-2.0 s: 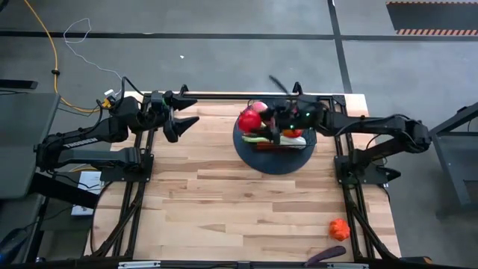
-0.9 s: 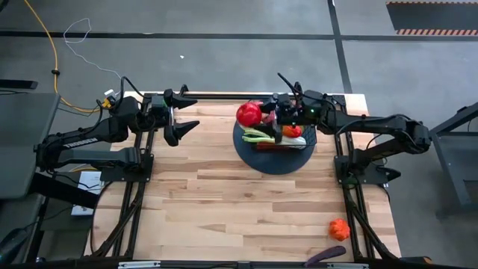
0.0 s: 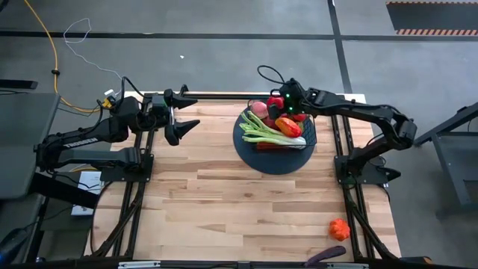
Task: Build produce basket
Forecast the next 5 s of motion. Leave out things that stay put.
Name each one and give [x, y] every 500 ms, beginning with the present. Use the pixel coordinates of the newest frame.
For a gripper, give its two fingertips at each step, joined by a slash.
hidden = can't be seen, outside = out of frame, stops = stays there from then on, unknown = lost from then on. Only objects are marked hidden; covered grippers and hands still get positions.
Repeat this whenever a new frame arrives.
robot's right gripper: [270, 110]/[283, 105] [271, 108]/[284, 105] [271, 107]/[286, 104] [276, 102]/[291, 96] [270, 125]/[278, 115] [270, 126]/[273, 110] [271, 138]/[274, 123] [314, 213]/[327, 201] [326, 233]/[345, 224] [331, 234]/[348, 223] [335, 234]/[348, 224]

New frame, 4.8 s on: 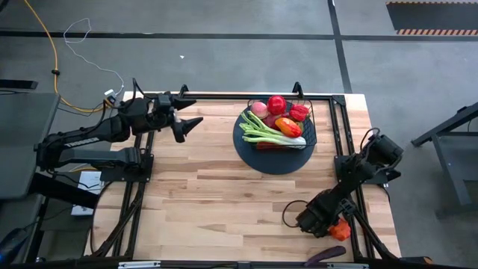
small orange pumpkin: [340, 229] [329, 229] [264, 140] [257, 113] [257, 114] [298, 120] [302, 123] [304, 127] [304, 130] [304, 132] [304, 134]
robot's right gripper: [332, 234]/[348, 222] [322, 233]/[331, 222] [259, 146]/[262, 136] [257, 117]/[256, 103] [257, 120]/[255, 107] [290, 127]/[296, 117] [298, 135]/[303, 121] [300, 141]/[304, 126] [300, 138]/[303, 123] [295, 127]/[302, 110] [285, 123]/[281, 109]

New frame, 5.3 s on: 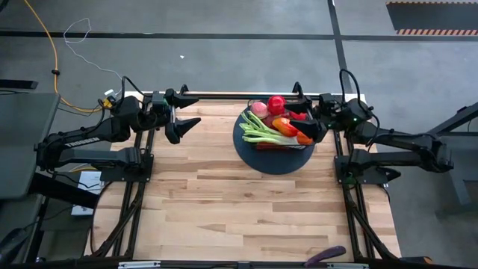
purple eggplant: [326, 255] [326, 255] [326, 255] [326, 255] [326, 255] [326, 255] [326, 254] [326, 253] hidden [277, 151] [277, 134]
robot's right gripper: [289, 121]/[283, 106] [289, 121]/[283, 107] [306, 193]/[307, 180] [328, 256]/[338, 238] [328, 264]/[339, 247] [332, 261]/[342, 243] [335, 254]/[342, 238] [335, 248]/[338, 241] [286, 218]/[289, 213] [263, 150]/[267, 144] [270, 140]/[270, 135]

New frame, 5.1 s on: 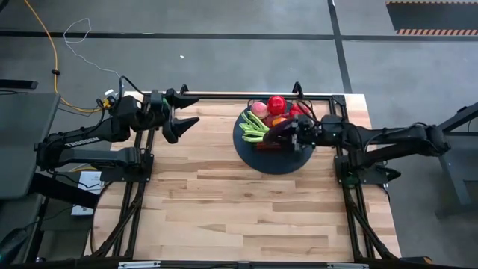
purple eggplant: [278, 131] [276, 126] [277, 132] [278, 137] [276, 143] stops
robot's left gripper: [199, 100]/[199, 118] [200, 103]/[202, 123] [200, 102]/[202, 122] [200, 102]/[202, 122] [200, 103]/[202, 122] [200, 103]/[202, 122] [200, 102]/[202, 121] [198, 101]/[202, 117] [163, 105]/[181, 108] [154, 120]/[172, 118] [157, 118]/[174, 114]
robot's right gripper: [270, 139]/[271, 134] [269, 133]/[271, 127] [277, 135]/[278, 129] [283, 141]/[285, 134] [286, 144]/[289, 130] [282, 133]/[288, 120] [274, 130]/[279, 119] [268, 120]/[272, 107] [266, 121]/[270, 109] stops

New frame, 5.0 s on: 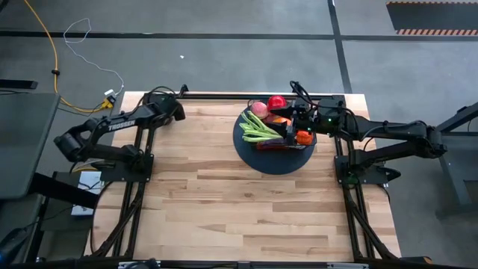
dark mangosteen with green cap: [166, 119] [166, 119] [167, 119] [182, 119] [204, 120] [211, 123] [214, 127] [227, 131] [234, 126] [234, 126] [239, 129]
robot's left gripper: [157, 118]/[174, 114] [160, 120]/[175, 117] [162, 120]/[174, 117] [172, 119]/[183, 118] [206, 116]/[212, 120] [211, 116]/[213, 129] [214, 120]/[216, 133] [227, 125]/[229, 135] [233, 122]/[235, 130] stops
robot's right gripper: [266, 123]/[270, 112] [266, 121]/[271, 110] [266, 121]/[271, 110] [266, 121]/[271, 110] [266, 121]/[271, 110] [266, 128]/[268, 116] [266, 131]/[267, 118] [258, 134]/[259, 117] [253, 132]/[256, 115] [253, 129]/[256, 112] [253, 126]/[259, 105]

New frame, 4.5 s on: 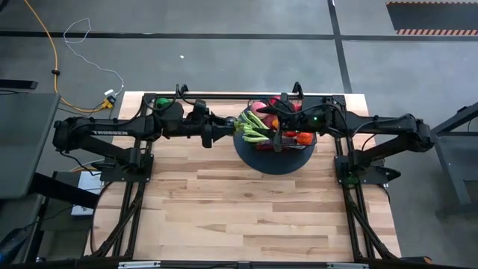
dark mangosteen with green cap: [234, 126] [239, 129] [243, 132] [247, 134] [248, 136] [248, 135] [254, 131] [268, 123] [281, 122] [288, 121] [289, 118]
robot's left gripper: [233, 122]/[235, 129] [233, 123]/[235, 127] [234, 126]/[236, 124] [245, 137]/[248, 135] [247, 138]/[249, 137] [247, 137]/[249, 137] [246, 124]/[247, 128] [209, 90]/[215, 101] [185, 104]/[190, 116] [191, 111]/[196, 129] [192, 111]/[196, 129]
robot's right gripper: [253, 129]/[256, 112] [253, 126]/[259, 105] [253, 128]/[259, 107] [243, 148]/[244, 125] [239, 150]/[240, 128] [240, 145]/[240, 130] [242, 142]/[243, 126] [263, 129]/[267, 115] [276, 131]/[280, 119] [280, 125]/[283, 114] [280, 126]/[283, 114]

